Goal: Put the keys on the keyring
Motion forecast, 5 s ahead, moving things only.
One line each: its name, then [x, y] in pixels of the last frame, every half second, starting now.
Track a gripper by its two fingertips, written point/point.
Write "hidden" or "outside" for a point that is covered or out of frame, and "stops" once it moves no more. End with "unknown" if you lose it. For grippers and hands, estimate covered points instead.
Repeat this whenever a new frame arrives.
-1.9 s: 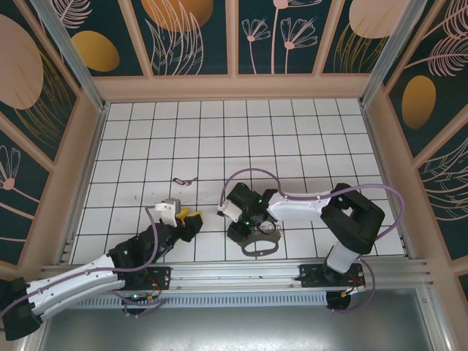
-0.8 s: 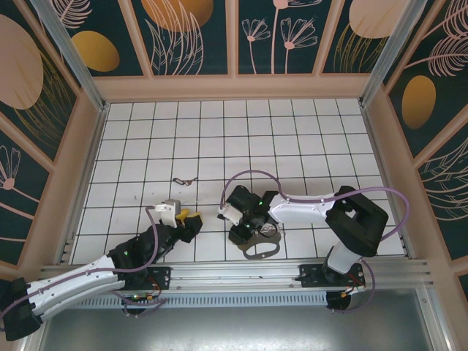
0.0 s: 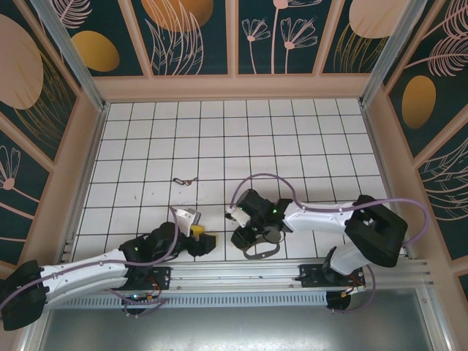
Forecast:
metal plate with keyrings: [259, 244] [259, 244] [259, 244] [259, 244] [259, 244] [254, 241] [249, 236] [246, 235] [243, 234] [236, 234] [232, 231]
robot's left gripper: [204, 229]/[217, 236] [216, 234]/[227, 242] [228, 236]/[236, 242] [233, 239]/[238, 244] [235, 241]/[239, 245] [238, 240]/[238, 240] [235, 219]/[235, 220] [232, 211]/[233, 211] [233, 215]/[233, 216] [235, 218]/[235, 219] [236, 215]/[237, 219]
robot's right gripper: [234, 243]/[237, 239] [245, 232]/[251, 228] [248, 225]/[261, 220] [251, 221]/[264, 217] [253, 221]/[266, 217] [255, 221]/[268, 217] [252, 216]/[261, 207] [243, 224]/[246, 214] [241, 223]/[242, 213] [238, 222]/[238, 218] [240, 220]/[240, 220]

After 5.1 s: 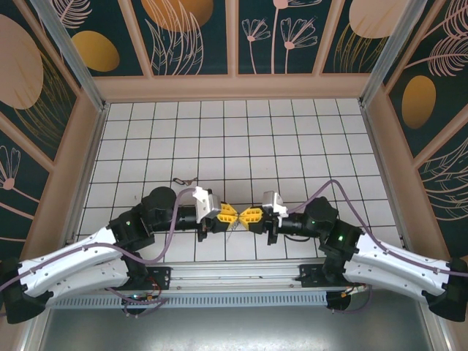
metal plate with keyrings: [232, 230] [234, 237] [233, 239] [236, 238] [236, 238] [237, 235] [237, 232] [235, 231] [233, 231] [222, 217] [207, 200]
robot's left gripper: [237, 214]/[237, 218] [235, 218]/[236, 219] [234, 220]/[234, 221] [234, 221]/[234, 222] [234, 223]/[234, 223] [234, 219]/[234, 221] [233, 218]/[234, 222] [232, 219]/[233, 221] [231, 219]/[231, 220] [220, 206]/[221, 207] [195, 184]/[196, 184]
robot's right gripper: [240, 218]/[240, 218] [238, 218]/[238, 218] [239, 224]/[240, 217] [237, 227]/[238, 222] [236, 225]/[236, 225] [237, 222]/[237, 222] [237, 219]/[237, 219] [236, 221]/[236, 221] [235, 223]/[237, 217] [246, 198]/[258, 182] [230, 178]/[242, 170]

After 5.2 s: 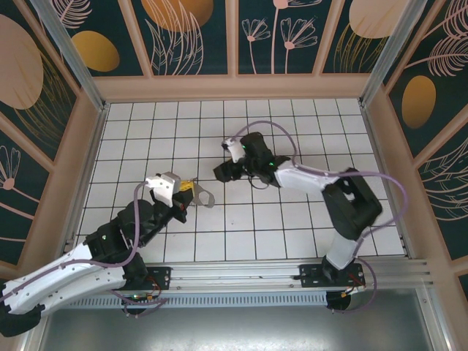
metal plate with keyrings: [202, 195] [196, 203] [194, 210] [190, 211] [197, 210] [205, 210] stops
key with black tag: [185, 181] [185, 181] [185, 181] hidden hidden hidden [242, 209] hidden hidden hidden [240, 205]
robot's left gripper: [192, 183]/[193, 183] [186, 191]/[187, 191] [186, 198]/[186, 198] [183, 199]/[183, 200] [186, 198]/[186, 198] [197, 199]/[197, 199] stops
robot's right gripper: [215, 171]/[225, 165] [186, 175]/[195, 166] [177, 187]/[187, 177] [180, 179]/[184, 174] [215, 188]/[215, 188] [238, 210]/[242, 208] [243, 214]/[249, 211] [243, 218]/[248, 215] [242, 213]/[246, 211] [251, 216]/[251, 216] [245, 215]/[254, 212]

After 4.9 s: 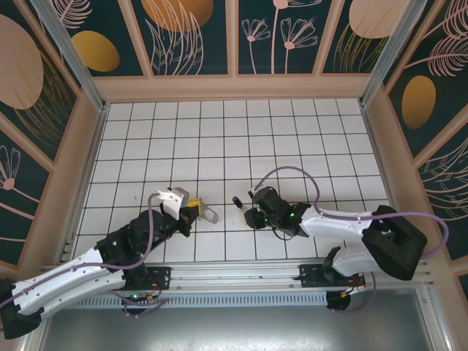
key with black tag: [241, 205] [238, 205] hidden [238, 213] [242, 216] [246, 219] stops
robot's right gripper: [248, 215]/[256, 212] [236, 208]/[244, 204] [237, 207]/[240, 205] [246, 214]/[246, 213] [248, 219]/[252, 216] [249, 221]/[255, 219] [249, 221]/[253, 219] [248, 218]/[252, 216] [247, 216]/[249, 214] [248, 218]/[250, 217] [247, 219]/[250, 218]

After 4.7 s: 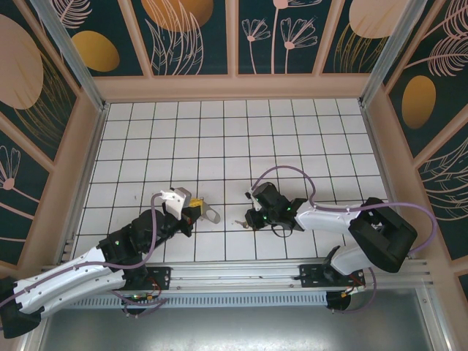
metal plate with keyrings: [209, 213] [209, 213] [209, 213] [215, 217] [224, 225] [231, 235] [235, 239] stops
key with black tag: [246, 220] [246, 220] [246, 221] [245, 217] [245, 209] [242, 222] [240, 229] stops
robot's left gripper: [201, 201]/[202, 202] [201, 201]/[202, 202] [201, 201]/[202, 202] [202, 202]/[202, 202] [218, 212]/[219, 212] [229, 223]/[229, 224] [232, 227]/[232, 228] stops
robot's right gripper: [248, 218]/[250, 217] [248, 220]/[251, 219] [249, 221]/[251, 221] [248, 214]/[248, 214] [247, 204]/[247, 204] [243, 216]/[243, 216] [241, 223]/[241, 223] stops

